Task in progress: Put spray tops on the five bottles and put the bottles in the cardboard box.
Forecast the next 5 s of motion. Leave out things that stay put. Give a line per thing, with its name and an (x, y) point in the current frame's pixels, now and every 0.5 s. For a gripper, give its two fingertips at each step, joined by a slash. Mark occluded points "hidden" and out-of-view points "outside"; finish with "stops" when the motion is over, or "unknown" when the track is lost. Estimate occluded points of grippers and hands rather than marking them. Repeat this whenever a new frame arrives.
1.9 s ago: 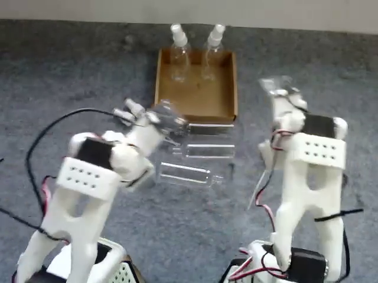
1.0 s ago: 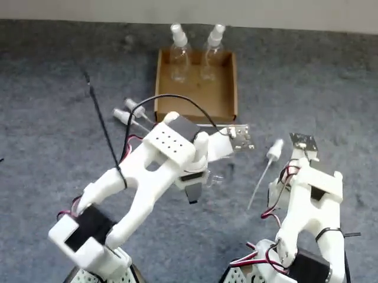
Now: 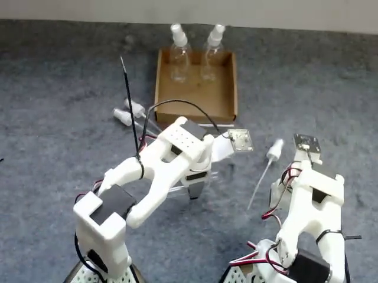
clear plastic bottle: (187, 185) (168, 183) (154, 181) stops
left gripper: (188, 172)/(194, 198) (166, 172)/(173, 192) (146, 171)/(154, 185) (173, 159)/(181, 172) (240, 156)/(250, 172) (257, 155)/(266, 169) (259, 154)/(266, 165) (260, 153)/(267, 160) (192, 135)/(200, 141) (124, 116)/(132, 121) (69, 145)/(78, 149)
right gripper: (282, 206)/(298, 208) (288, 195)/(304, 196) (292, 185)/(308, 187) (337, 200)/(350, 207) outside outside outside outside outside (288, 179)/(304, 182) (216, 175)/(232, 170)

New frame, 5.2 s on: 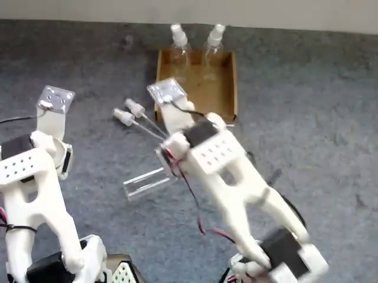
clear plastic bottle: (154, 181) (153, 183) (153, 185) (158, 192) (163, 199) (161, 195) (161, 193) (161, 193) (161, 193) (161, 193) (188, 193)
left gripper: (50, 169)/(60, 172) (53, 173)/(63, 176) (56, 177)/(66, 180) stops
right gripper: (168, 172)/(184, 162) (154, 171)/(172, 161) (139, 170)/(161, 160) (161, 170)/(181, 160) (175, 172)/(194, 162) (181, 167)/(201, 158) (163, 158)/(185, 149) (146, 172)/(171, 164) (136, 188)/(163, 182) (141, 193)/(168, 186) (176, 192)/(200, 184)

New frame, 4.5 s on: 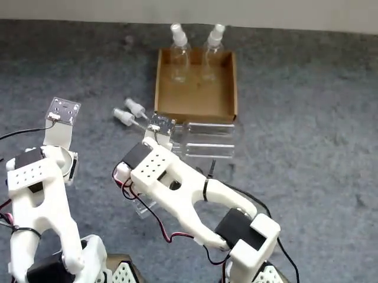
clear plastic bottle: (161, 193) (188, 193) (215, 192) (242, 192) (245, 192) (246, 192) (246, 192) (245, 192) (244, 192) stops
white spray top with tube: hidden hidden hidden hidden hidden hidden (111, 189) (111, 189) (110, 188) (116, 180) (121, 177)
clear plastic bottle: (204, 151) (210, 150) (216, 149) (221, 148) stops
clear plastic bottle: (204, 130) (208, 129) (211, 128) (215, 127) stops
left gripper: (56, 176)/(65, 179) (55, 176)/(65, 179) (55, 176)/(65, 179) (55, 177)/(64, 180) (105, 168)/(114, 172) (116, 165)/(126, 169) (114, 164)/(124, 167) (114, 164)/(125, 167) (113, 162)/(123, 165) (119, 156)/(129, 160) (126, 151)/(137, 155)
right gripper: (141, 193)/(168, 186) (176, 192)/(200, 184) (211, 191)/(233, 182) (246, 190)/(265, 180) (286, 180)/(305, 170) (267, 179)/(291, 170) (249, 185)/(275, 175) (237, 190)/(266, 180) (228, 195)/(259, 184) (226, 199)/(254, 186) (225, 200)/(249, 187)

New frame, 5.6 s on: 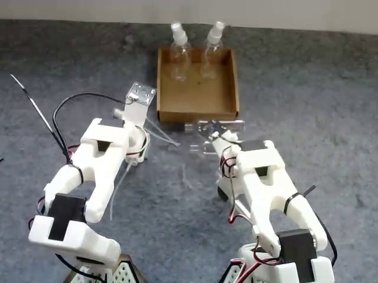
clear plastic bottle: (240, 190) (240, 190) (192, 169) (180, 173) (167, 178) (176, 170) (181, 166) (182, 168) (182, 170) (183, 170) (185, 169)
white spray top with tube: (123, 176) (118, 177) (89, 122) (98, 126) (107, 130) (128, 132) (145, 136) (154, 142) (163, 148) (169, 149) (172, 148)
left gripper: (129, 150)/(141, 154) (124, 149)/(135, 153) (82, 88)/(97, 88) (81, 101)/(98, 98) (80, 114)/(100, 109) (104, 120)/(123, 115) (120, 124)/(140, 122) (125, 127)/(150, 129) (131, 130)/(159, 136) (125, 135)/(152, 140) (111, 142)/(133, 144)
right gripper: (225, 200)/(248, 187) (224, 202)/(248, 187) (178, 175)/(198, 157) (163, 180)/(185, 161) (148, 185)/(171, 165) (153, 177)/(178, 157) (157, 172)/(182, 152) (157, 173)/(181, 150) (158, 174)/(181, 149) (159, 171)/(182, 147) (161, 166)/(185, 146)

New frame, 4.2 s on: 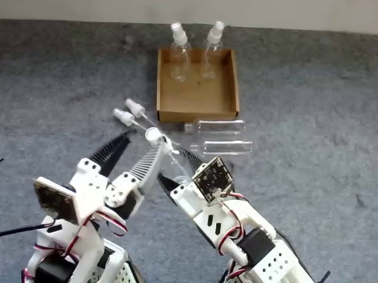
clear plastic bottle: (182, 171) (184, 170) (185, 168) (187, 168) (188, 168) (190, 169) (190, 169) (190, 169) (190, 169) (190, 169) (194, 166)
white spray top with tube: (167, 150) (170, 149) (174, 147) (177, 146) (178, 147) (180, 148) (180, 148) (180, 148) (180, 148) (180, 148) (185, 145)
left gripper: (133, 131)/(163, 139) (120, 138)/(144, 142) (106, 145)/(125, 145) (95, 155)/(110, 153) (96, 175)/(113, 178) (96, 192)/(116, 199) (96, 192)/(116, 199) (96, 192)/(116, 199) (96, 192)/(116, 199) (97, 191)/(124, 201) (96, 170)/(125, 178)
right gripper: (158, 174)/(181, 149) (160, 169)/(184, 147) (162, 164)/(187, 145) (163, 161)/(189, 144) (164, 163)/(191, 146) (165, 165)/(193, 149) (165, 165)/(193, 149) (165, 165)/(193, 149) (165, 165)/(193, 149) (165, 165)/(193, 149) (170, 162)/(199, 147)

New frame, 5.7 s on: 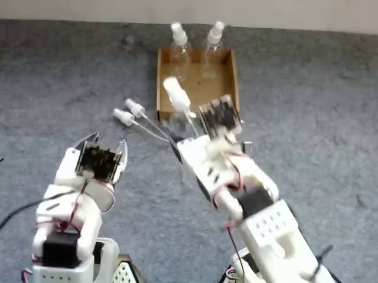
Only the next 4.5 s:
clear plastic bottle: (188, 136) (174, 112) (177, 115) (179, 118) (179, 103) (176, 77) (180, 83) stops
white spray top with tube: (183, 108) (174, 77) (178, 83) (182, 89) (180, 78) (174, 55) (180, 62) stops
left gripper: (97, 133)/(125, 140) (106, 140)/(165, 154) (110, 141)/(168, 154) (113, 141)/(172, 154) (102, 138)/(162, 147) (81, 133)/(142, 135) stops
right gripper: (164, 123)/(195, 113) (153, 91)/(183, 90) (155, 95)/(187, 93) (157, 99)/(190, 96) (158, 85)/(190, 83) (158, 60)/(188, 59) (166, 69)/(193, 66) (166, 71)/(193, 67) (165, 71)/(194, 67) (167, 70)/(198, 65)

